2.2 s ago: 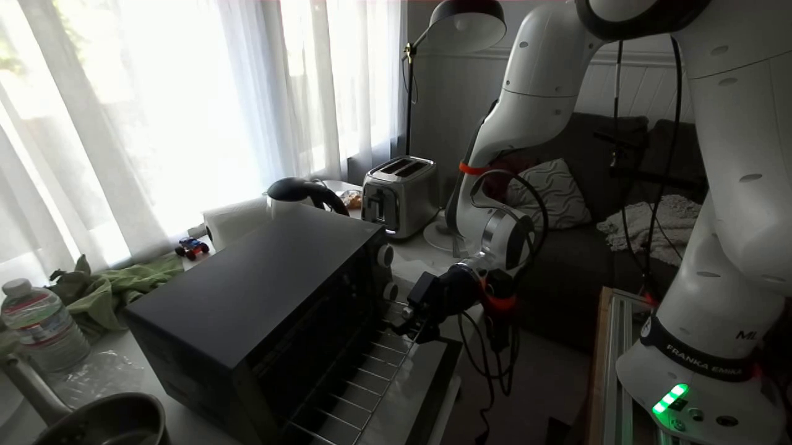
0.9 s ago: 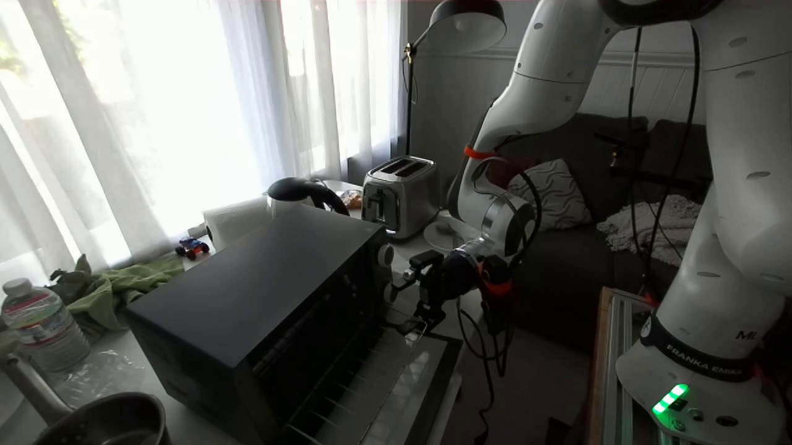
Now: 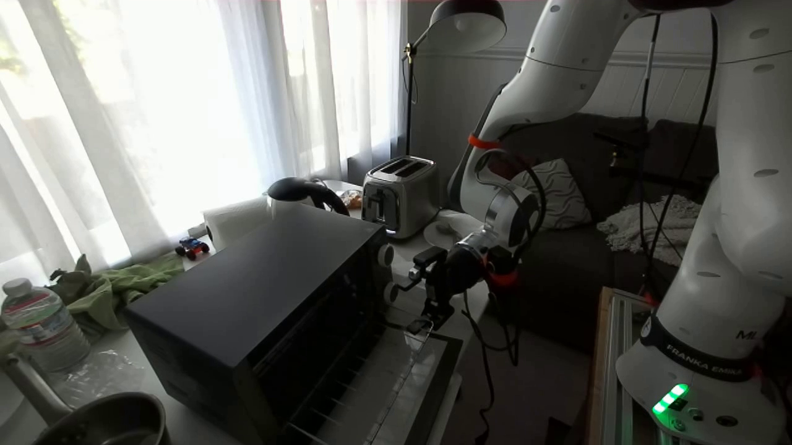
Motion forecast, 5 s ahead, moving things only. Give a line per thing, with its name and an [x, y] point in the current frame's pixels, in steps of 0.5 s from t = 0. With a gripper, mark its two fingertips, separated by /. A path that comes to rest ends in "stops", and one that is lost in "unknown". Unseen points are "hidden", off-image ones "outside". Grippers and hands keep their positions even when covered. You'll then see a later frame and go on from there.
gripper: [414, 333]/[405, 293] [406, 326]/[402, 302] [402, 327]/[401, 325] [398, 326]/[397, 323] [386, 321]/[386, 319] [380, 319]/[380, 317] [380, 324]/[377, 310] [385, 331]/[378, 295] [407, 332]/[395, 293] [414, 328]/[406, 301] [417, 331]/[413, 321]

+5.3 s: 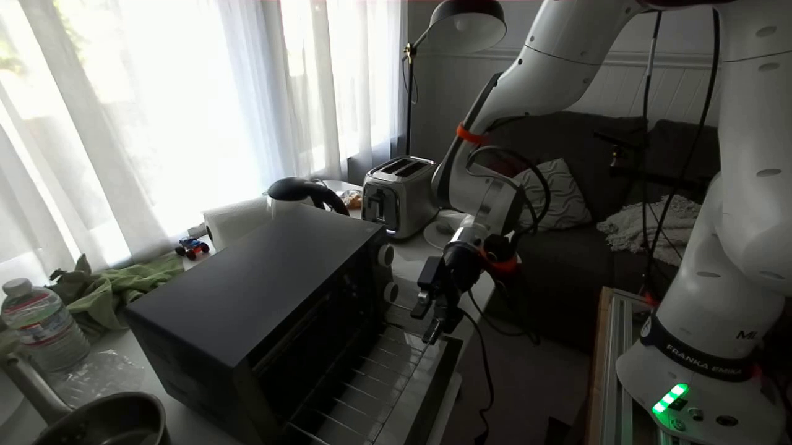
wire oven rack: [346, 370] [346, 370] [346, 370] [345, 369] [339, 368] [329, 367] [318, 365] [308, 362] [296, 356] [285, 351] [278, 348]
gripper: [431, 343]/[421, 321] [435, 344]/[428, 330] [431, 340]/[430, 336] [429, 345]/[428, 341] [427, 345]/[426, 342] [416, 344]/[415, 341] [405, 350]/[404, 346] [386, 346]/[385, 343] [371, 340]/[371, 337] [358, 335]/[358, 331] [352, 332]/[351, 329]

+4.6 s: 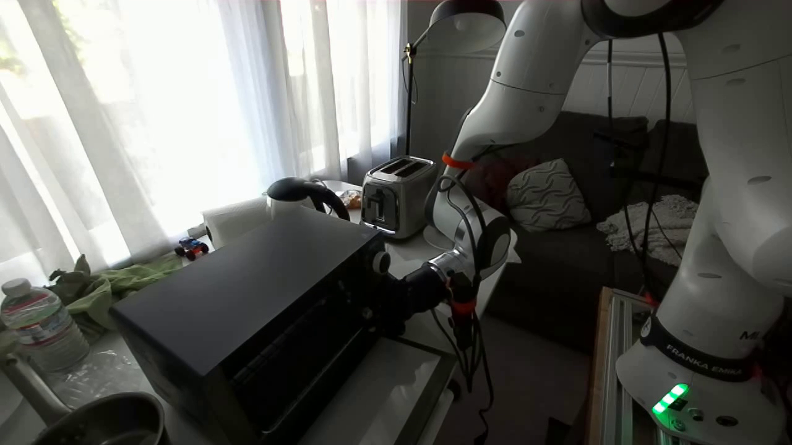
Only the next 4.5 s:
gripper: [357, 334]/[356, 331] [351, 332]/[350, 328] [349, 331]/[348, 328] [348, 331]/[347, 328] [340, 341]/[335, 321] [353, 337]/[343, 301] [377, 313]/[369, 283] [405, 287]/[398, 267] [427, 267]/[422, 256] [441, 240]/[439, 236]

